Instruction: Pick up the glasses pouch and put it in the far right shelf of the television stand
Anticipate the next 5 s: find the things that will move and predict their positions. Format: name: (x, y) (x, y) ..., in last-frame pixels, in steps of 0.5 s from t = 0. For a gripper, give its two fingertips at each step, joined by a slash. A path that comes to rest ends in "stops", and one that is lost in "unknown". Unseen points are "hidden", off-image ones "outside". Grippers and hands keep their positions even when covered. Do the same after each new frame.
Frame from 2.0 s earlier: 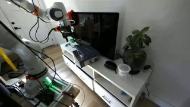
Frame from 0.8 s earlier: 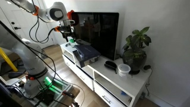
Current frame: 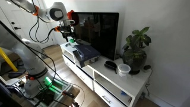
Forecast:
gripper: (75, 42)/(68, 42) (80, 48)/(74, 48) (90, 55)/(84, 55) (92, 57)/(86, 56) (95, 61)/(90, 59) (101, 64)/(96, 63) (104, 65)/(98, 64) (105, 64)/(99, 64) (106, 64)/(100, 65) (108, 64)/(101, 66) (107, 64)/(101, 66)

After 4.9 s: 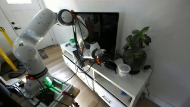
black glasses pouch: (110, 65) (110, 66) (109, 66) (107, 66) (104, 68) (102, 69) (101, 70) (100, 73) (99, 78) (97, 83) (97, 84)
gripper: (108, 64)/(101, 66) (106, 65)/(102, 67) (104, 66)/(104, 66) (103, 66)/(103, 67) (100, 67)/(100, 67) (98, 69)/(98, 69) (98, 69)/(98, 69) (97, 70)/(97, 70) (91, 79)/(91, 79) (92, 82)/(92, 82) (92, 82)/(92, 82)

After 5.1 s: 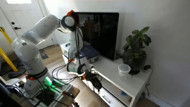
black glasses pouch: (97, 84) (99, 86) (100, 86) (102, 85) (104, 84) (104, 83) (104, 82) stops
gripper: (92, 82)/(92, 82) (93, 86)/(93, 86) (96, 87)/(96, 87) (98, 85)/(98, 85) (99, 85)/(98, 85) (99, 83)/(99, 84) (100, 82)/(100, 82) (100, 80)/(100, 80) (101, 81)/(100, 81) (101, 81)/(100, 82) (102, 81)/(99, 83)

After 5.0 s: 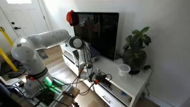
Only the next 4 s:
gripper: (102, 81)/(99, 83) (102, 80)/(97, 83) (101, 82)/(95, 84) (100, 84)/(93, 86) (99, 85)/(92, 85) (100, 83)/(93, 83) (100, 82)/(93, 82) (100, 79)/(93, 79) (98, 76)/(92, 74)

